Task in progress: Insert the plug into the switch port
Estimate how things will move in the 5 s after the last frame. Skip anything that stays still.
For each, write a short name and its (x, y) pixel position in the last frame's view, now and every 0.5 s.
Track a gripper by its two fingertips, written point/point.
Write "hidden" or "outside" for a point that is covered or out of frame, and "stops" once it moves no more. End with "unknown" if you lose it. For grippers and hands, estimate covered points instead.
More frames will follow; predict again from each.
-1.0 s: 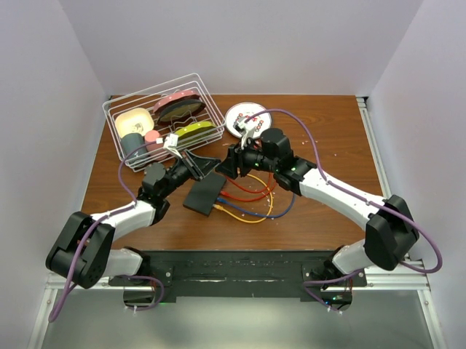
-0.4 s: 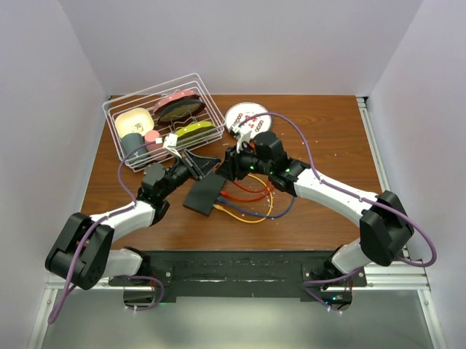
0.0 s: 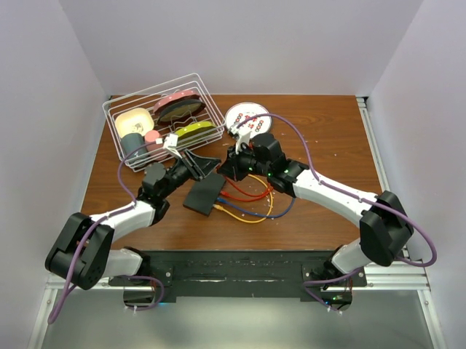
robot's left gripper: (217, 160)/(220, 160) (195, 158)/(210, 155) (189, 170)/(206, 167) (192, 175)/(207, 173) (197, 176)/(209, 175) stops
robot's right gripper: (220, 169)/(220, 169) (226, 173)/(226, 173) (233, 186)/(234, 186) (237, 187)/(237, 187) (235, 190)/(235, 190) (232, 190)/(232, 190) (231, 191)/(232, 191) (231, 190)/(232, 190) (231, 192)/(231, 191) (228, 196)/(229, 196) (227, 195)/(227, 195)

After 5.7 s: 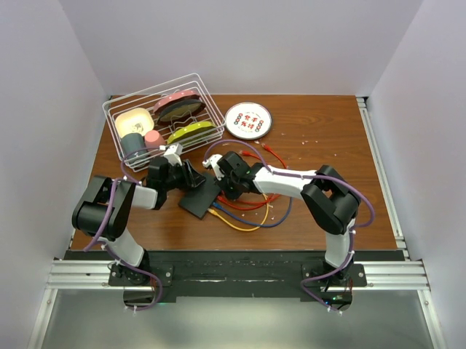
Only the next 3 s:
robot's left gripper: (200, 179)/(206, 178) (200, 178)/(205, 178) (199, 177)/(205, 176) (197, 176)/(207, 176) (189, 163)/(207, 165) (171, 145)/(193, 148) (165, 145)/(188, 146)
robot's right gripper: (227, 195)/(227, 195) (225, 193)/(226, 193) (225, 191)/(225, 191) (225, 190)/(225, 190) (211, 174)/(226, 160) (229, 167)/(251, 152) (246, 150)/(273, 140)

